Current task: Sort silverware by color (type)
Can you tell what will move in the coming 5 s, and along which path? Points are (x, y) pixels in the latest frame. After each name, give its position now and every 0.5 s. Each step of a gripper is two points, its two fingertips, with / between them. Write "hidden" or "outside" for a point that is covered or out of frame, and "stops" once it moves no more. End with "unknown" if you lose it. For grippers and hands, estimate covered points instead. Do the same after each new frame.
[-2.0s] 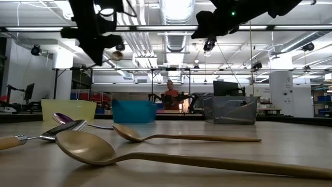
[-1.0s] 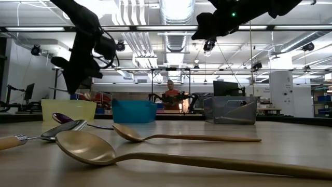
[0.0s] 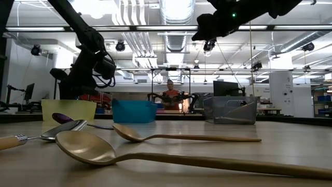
robot's left gripper: (61, 105)/(62, 106) (79, 95)/(80, 96) (110, 76)/(111, 76) (98, 73)/(97, 73) (106, 50)/(106, 50) (112, 39)/(112, 40) (114, 37)/(114, 38) (114, 37)/(114, 38) (115, 36)/(115, 37) (117, 34)/(117, 34) (118, 32)/(119, 32)
robot's right gripper: (193, 39)/(198, 38) (191, 43)/(197, 44) (182, 31)/(185, 39) (196, 32)/(199, 39) (251, 56)/(257, 64) outside outside outside outside outside outside

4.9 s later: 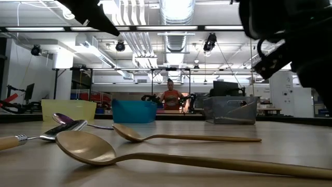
iridescent purple and blue spoon: hidden hidden hidden hidden hidden (329, 125) (329, 125) (329, 126) (327, 125) (291, 104) (246, 76)
robot's left gripper: (117, 33)/(118, 34) (123, 25)/(123, 25) (123, 25)/(123, 25) (123, 25)/(123, 25) (123, 25)/(123, 25) (123, 25)/(123, 25) (122, 25)/(123, 25) (122, 25)/(123, 25) (123, 25)/(123, 25) (124, 23)/(124, 23) (129, 15)/(130, 14)
robot's right gripper: outside outside outside outside outside outside outside outside outside (310, 113)/(310, 113) (207, 49)/(207, 49)

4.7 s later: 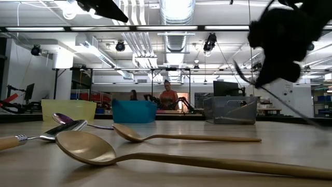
iridescent purple and blue spoon: (276, 96) (227, 63) (177, 31) (168, 26) (165, 25) (164, 20) (148, 8) (132, 5) (136, 6) (141, 7) (148, 32)
robot's left gripper: (125, 20)/(126, 20) (134, 13)/(135, 11) (150, 30)/(155, 28) (162, 37)/(168, 35) (161, 37)/(161, 37) (166, 31)/(166, 31) (145, 0)/(145, 0) (129, 12)/(129, 12) (134, 13)/(134, 13) (134, 13)/(134, 12) (132, 26)/(134, 21)
robot's right gripper: (257, 87)/(257, 88) (190, 33)/(191, 33) (177, 25)/(177, 25) (170, 17)/(170, 18) (168, 17)/(169, 17) (166, 17)/(168, 22) outside/(166, 12) outside outside outside (175, 23)/(175, 23)

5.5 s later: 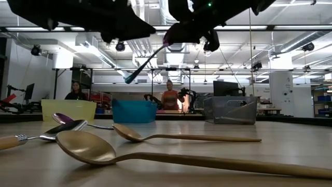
iridescent purple and blue spoon: (152, 56) (151, 56) (151, 56) (154, 54) (131, 51) (125, 71) (122, 81) (125, 89) (128, 97) (131, 98) (132, 99)
robot's left gripper: (148, 33)/(153, 30) (158, 47)/(164, 49) (159, 49)/(161, 49) (161, 45)/(161, 45) (139, 48)/(139, 48) (132, 72)/(132, 72) (127, 84)/(127, 84) (127, 95)/(127, 95) (131, 101)/(131, 101) (134, 102)/(134, 102) (136, 102)/(136, 102)
robot's right gripper: (170, 41)/(170, 41) (170, 41)/(170, 41) (170, 41)/(170, 42) (168, 40)/(171, 42) (177, 35)/(183, 39) (206, 51)/(209, 51) (212, 61)/(213, 59) stops

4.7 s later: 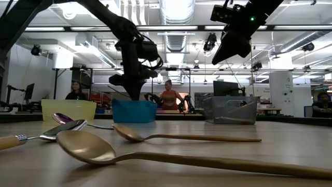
iridescent purple and blue spoon: (131, 99) (133, 99) (133, 104) (133, 108) stops
silver spoon with wooden handle: (37, 137) (37, 137) (37, 137) (37, 137) (37, 137) (37, 137) (37, 137) (37, 137) (37, 137) (37, 137) (36, 128)
robot's left gripper: (135, 102)/(135, 102) (137, 102)/(137, 102) (137, 107)/(137, 107) (138, 107)/(139, 107) (143, 73)/(144, 73) (122, 50)/(122, 50) (89, 71)/(89, 70) (61, 75)/(60, 75) (64, 74)/(63, 72) (80, 110)/(73, 108) (82, 124)/(73, 125)
robot's right gripper: (213, 63)/(214, 62) (213, 63)/(213, 62) (213, 63)/(213, 62) (213, 63)/(213, 62) (212, 63)/(212, 61) (189, 47)/(190, 48) (161, 46)/(163, 48) (163, 75)/(164, 76) (168, 82)/(168, 83) (171, 79)/(170, 81) (167, 78)/(166, 79)

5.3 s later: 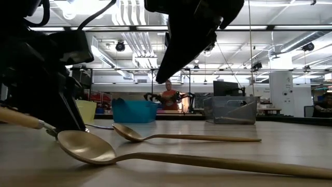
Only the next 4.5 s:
silver spoon with wooden handle: (35, 124) (36, 100) (37, 111) (38, 129) (44, 134) (54, 134) (59, 133) stops
robot's left gripper: (78, 133)/(73, 134) (76, 134)/(76, 134) (76, 111)/(76, 111) (45, 113)/(44, 113) (52, 126)/(52, 126) (88, 115)/(88, 115) (92, 58)/(92, 58) (91, 26)/(91, 26) (85, 17)/(85, 17) (85, 18)/(85, 18)
robot's right gripper: (160, 80)/(160, 81) (158, 83)/(158, 84) (155, 83)/(155, 83) (144, 78)/(145, 79) (141, 76)/(142, 77) (133, 71)/(135, 73) (117, 50)/(121, 54) (92, 52)/(97, 57) (99, 77)/(105, 80) (92, 102)/(104, 106)

